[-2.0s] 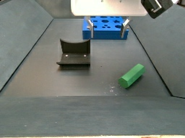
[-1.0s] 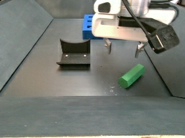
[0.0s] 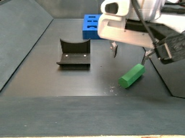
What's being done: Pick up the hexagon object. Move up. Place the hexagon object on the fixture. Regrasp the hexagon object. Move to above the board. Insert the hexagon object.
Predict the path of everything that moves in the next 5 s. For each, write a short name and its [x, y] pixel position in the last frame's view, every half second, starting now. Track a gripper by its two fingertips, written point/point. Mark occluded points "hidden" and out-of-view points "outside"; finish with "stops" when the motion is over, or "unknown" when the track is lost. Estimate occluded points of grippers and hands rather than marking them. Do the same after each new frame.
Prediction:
green hexagonal peg: [132, 76] [132, 76] [131, 76] [128, 75] [128, 76] [128, 75] [130, 68] [135, 57] [138, 45] [135, 30] [125, 17]
gripper: [116, 57]/[140, 63] [118, 65]/[142, 72] [117, 71]/[140, 79] [123, 74]/[133, 78] [124, 74]/[134, 77] [123, 73]/[133, 77] [125, 68]/[136, 71] [127, 58]/[139, 62] [131, 45]/[145, 48] [132, 28]/[147, 31] [114, 17]/[127, 18]

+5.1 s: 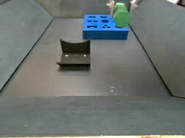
green hexagonal peg: [121, 15] [110, 11] [100, 13] [88, 15] [76, 17] [75, 34] [74, 49] stops
gripper: [111, 16]/[124, 17] [101, 13]/[113, 14] [92, 16]/[104, 16] [81, 18]/[93, 18] [70, 18]/[82, 18] [69, 34]/[80, 33] [69, 50]/[79, 49] [70, 50]/[79, 50] [62, 43]/[84, 43] [58, 28]/[83, 28] [59, 8]/[84, 7]

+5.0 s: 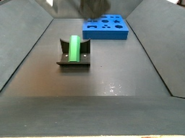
gripper: [59, 8]/[84, 7] [61, 5]/[85, 3] [61, 6]/[85, 4] [61, 6]/[86, 4] [61, 5]/[87, 4] [62, 4]/[89, 2] [62, 4]/[88, 2] [64, 21]/[89, 19] [66, 35]/[88, 34] [66, 45]/[87, 43] [70, 47]/[83, 46]

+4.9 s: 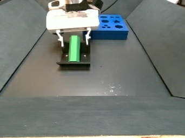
green hexagonal peg: [75, 49] [74, 43] [71, 29] [67, 14] [63, 1] hidden hidden hidden hidden hidden hidden
gripper: [66, 48]/[87, 46] [70, 40]/[79, 40] [66, 26]/[77, 25] [61, 8]/[73, 7] outside outside outside outside outside outside outside

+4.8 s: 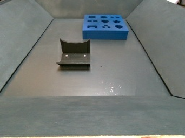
green hexagonal peg: hidden hidden [108, 0] [109, 0] [112, 1] [115, 5] [118, 11] [121, 15] [121, 16] [121, 17] [121, 19]
gripper: outside outside outside outside outside [111, 0]/[119, 0] [116, 9]/[124, 10] [117, 12]/[125, 13] [116, 12]/[123, 13] stops

